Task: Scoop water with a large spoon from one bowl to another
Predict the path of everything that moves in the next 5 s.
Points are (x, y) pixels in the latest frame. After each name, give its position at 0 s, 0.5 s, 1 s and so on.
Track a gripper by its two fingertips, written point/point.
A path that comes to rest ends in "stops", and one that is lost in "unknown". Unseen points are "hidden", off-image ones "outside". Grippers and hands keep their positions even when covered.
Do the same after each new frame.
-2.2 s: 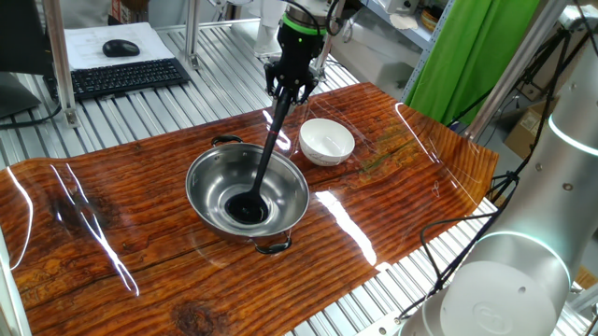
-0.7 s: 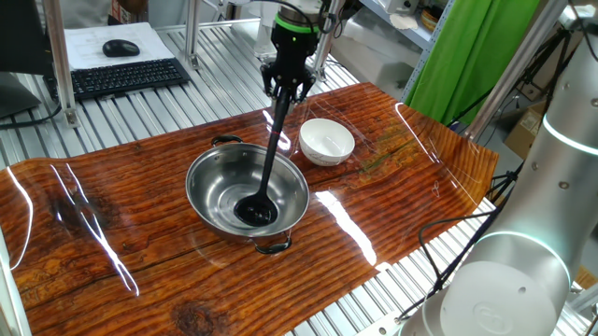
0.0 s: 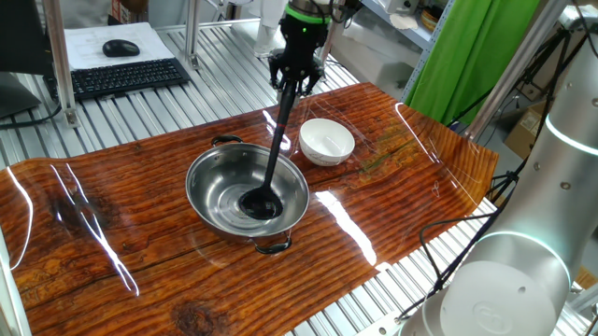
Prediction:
black ladle: (272, 165) (281, 157) (291, 150) (300, 142) (308, 128) (316, 117) (324, 108) (328, 104) (331, 102) (333, 101) (335, 99)
gripper: (280, 105)/(290, 107) (289, 97)/(299, 99) (300, 90)/(310, 92) (305, 82)/(315, 84) (315, 69)/(324, 71) (320, 58)/(329, 60) (328, 53)/(336, 54) (331, 48)/(339, 50) (333, 46)/(341, 47) stops

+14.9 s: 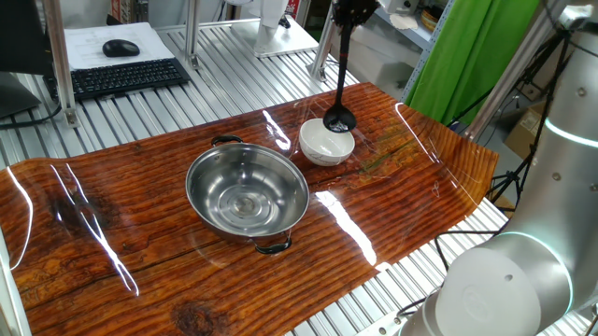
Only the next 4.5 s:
gripper: (340, 34)/(347, 33) (339, 39)/(347, 38) (337, 40)/(345, 39) (337, 43)/(345, 41) (334, 43)/(342, 41) (331, 41)/(339, 39) (327, 39)/(335, 37) (329, 41)/(337, 38) (326, 40)/(334, 36) (324, 39)/(331, 35)

